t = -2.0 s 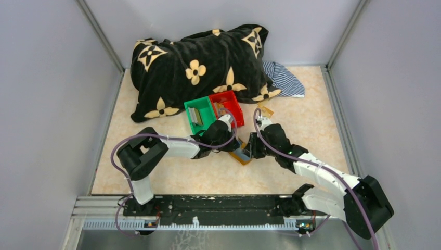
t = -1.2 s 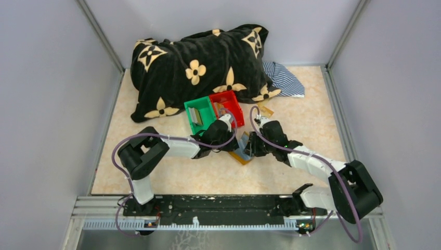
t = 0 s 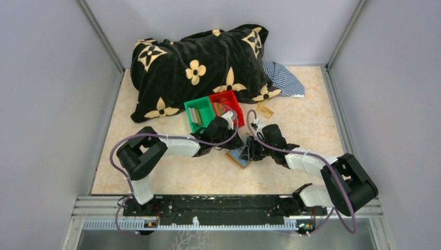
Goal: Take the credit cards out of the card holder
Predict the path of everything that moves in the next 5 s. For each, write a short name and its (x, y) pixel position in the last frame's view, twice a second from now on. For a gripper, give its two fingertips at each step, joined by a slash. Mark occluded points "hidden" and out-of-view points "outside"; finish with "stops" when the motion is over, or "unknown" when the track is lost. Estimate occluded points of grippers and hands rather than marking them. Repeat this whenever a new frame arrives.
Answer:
robot's left gripper: (242, 144)/(244, 144) (239, 150)/(241, 151) (239, 151)/(241, 151) (239, 151)/(241, 151) (239, 151)/(240, 151) (238, 151)/(240, 151) (238, 151)/(240, 151) (236, 151)/(238, 151) (235, 137)/(237, 138) (233, 135)/(235, 135) (227, 136)/(230, 136)
robot's right gripper: (240, 157)/(244, 156) (243, 150)/(247, 149) (249, 143)/(253, 142) (252, 144)/(256, 143) (255, 144)/(259, 144) (256, 145)/(260, 145) (252, 146)/(255, 146) (251, 151)/(251, 151) (247, 157)/(247, 157) (251, 147)/(251, 147) (241, 151)/(241, 151)

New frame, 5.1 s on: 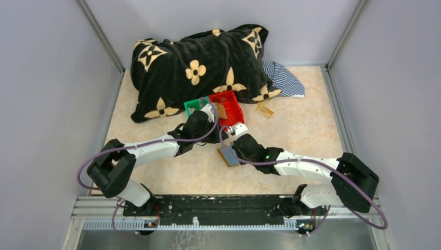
tan card holder with grey sleeves: (233, 153) (229, 156) (229, 156) (229, 155) (227, 158) (225, 161) stops
robot's left gripper: (226, 136)/(229, 136) (228, 138)/(231, 138) (232, 148)/(234, 148) (230, 156)/(232, 156) (231, 157)/(233, 157) (225, 159)/(226, 159) (220, 164)/(221, 164) (225, 174)/(226, 175) (222, 174)/(223, 174) (214, 172)/(216, 172) (208, 165)/(210, 165)
robot's right gripper: (238, 153)/(238, 153) (232, 157)/(232, 157) (230, 157)/(230, 157) (229, 162)/(233, 159) (232, 156)/(240, 152) (240, 148)/(246, 146) (232, 149)/(237, 147) (227, 147)/(229, 146) (217, 149)/(217, 149) (215, 146)/(215, 146) (223, 148)/(223, 148)

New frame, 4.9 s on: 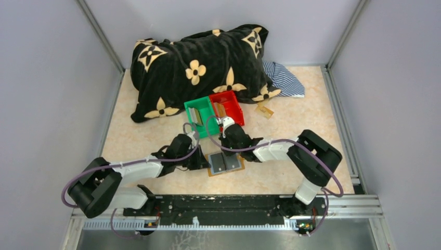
robot's left gripper: (208, 166)/(210, 165) (213, 162)/(215, 162) (214, 162)/(215, 162) (215, 161)/(217, 161) (212, 159)/(213, 159) (220, 154)/(222, 154) (217, 160)/(219, 160) stops
robot's right gripper: (222, 148)/(222, 148) (225, 150)/(225, 150) (229, 161)/(232, 160) (226, 161)/(230, 159) (228, 159)/(232, 158) (228, 161)/(232, 160) (228, 160)/(232, 159) (228, 159)/(232, 157) (227, 158)/(231, 157) (225, 159)/(229, 157) (222, 158)/(228, 157)

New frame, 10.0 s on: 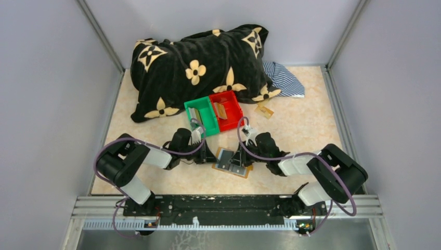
black credit card: (226, 160) (225, 160) (224, 162) (224, 163) (224, 164) (228, 163) (234, 163) (240, 164) (248, 163) (246, 151) (241, 141)
robot's left gripper: (218, 162)/(219, 162) (218, 162)/(219, 162) (214, 161)/(215, 161) (215, 155)/(216, 155) (218, 158)/(219, 158) (221, 157)/(221, 157) (221, 157)/(222, 157) (222, 156)/(222, 156) (222, 156)/(222, 156) (216, 154)/(217, 154) (217, 138)/(223, 140)
robot's right gripper: (229, 161)/(230, 161) (228, 161)/(228, 161) (231, 163)/(231, 163) (229, 164)/(229, 164) (230, 165)/(230, 165) (234, 164)/(234, 164) (241, 165)/(241, 165) (246, 165)/(246, 165) (253, 165)/(253, 165) (258, 155)/(258, 155) (245, 143)/(245, 143)

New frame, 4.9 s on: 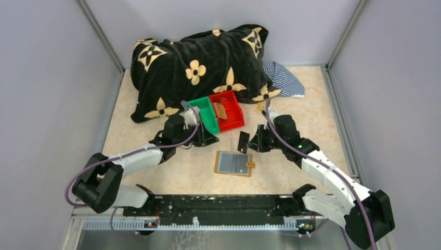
black credit card: (243, 142) (235, 139) (233, 140) (232, 142) (232, 143) (231, 140) (227, 128) (208, 107) (203, 110) (206, 115) (205, 114)
robot's left gripper: (216, 139)/(219, 139) (224, 142)/(227, 143) (227, 141)/(227, 142) (228, 142)/(228, 142) (228, 144)/(228, 144) (228, 144)/(228, 144) (218, 143)/(219, 143) (203, 149)/(206, 150) (193, 155)/(198, 157) stops
robot's right gripper: (248, 144)/(248, 144) (239, 141)/(239, 141) (238, 143)/(238, 143) (238, 145)/(238, 145) (236, 145)/(237, 144) (237, 145)/(237, 145) (232, 128)/(232, 128) (213, 102)/(213, 102) (202, 110)/(202, 110) (208, 115)/(208, 115) (205, 111)/(205, 111)

